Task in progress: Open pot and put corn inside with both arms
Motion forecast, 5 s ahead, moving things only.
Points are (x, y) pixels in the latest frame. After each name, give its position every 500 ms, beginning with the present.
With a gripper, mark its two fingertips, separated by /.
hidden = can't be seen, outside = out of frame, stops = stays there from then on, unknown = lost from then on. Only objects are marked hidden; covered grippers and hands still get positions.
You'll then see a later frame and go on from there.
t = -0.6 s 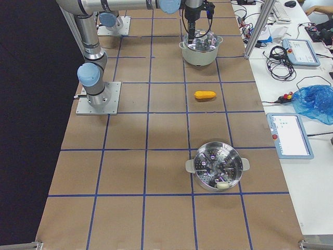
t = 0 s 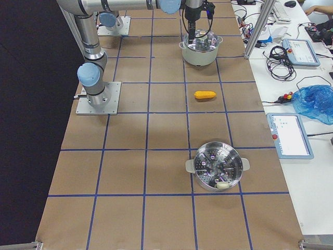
yellow corn cob: (205, 95) (205, 95) (205, 95) (205, 95) (205, 95) (206, 94) (209, 93) (211, 92) (212, 68) (213, 43) (208, 43)
glass pot lid: (201, 40) (201, 40) (201, 40) (201, 40) (201, 40) (201, 39) (200, 35) (199, 32) (197, 26) (196, 20) (195, 22)
right gripper: (190, 44)/(191, 41) (202, 55)/(203, 52) (213, 66)/(215, 62) (211, 80)/(214, 76) (209, 94)/(212, 89) (209, 100)/(211, 95) (210, 98)/(212, 93) (211, 96)/(213, 92) (211, 72)/(213, 68) (212, 47)/(213, 43) (207, 47)/(209, 43)
left gripper: outside outside outside outside (204, 37)/(204, 34) (203, 35)/(203, 32) (202, 32)/(202, 29) (201, 28)/(201, 26) (199, 23)/(199, 21) (197, 17)/(197, 15) (197, 18)/(197, 16)

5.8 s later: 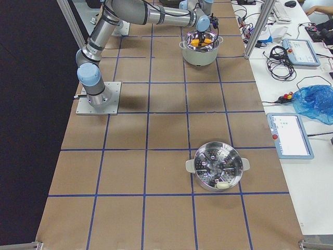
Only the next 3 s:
right gripper: (200, 46)/(201, 42) (202, 41)/(203, 37) (199, 37)/(200, 33) (189, 34)/(189, 30) (187, 34)/(188, 31) (187, 36)/(187, 32) (186, 37)/(187, 34)

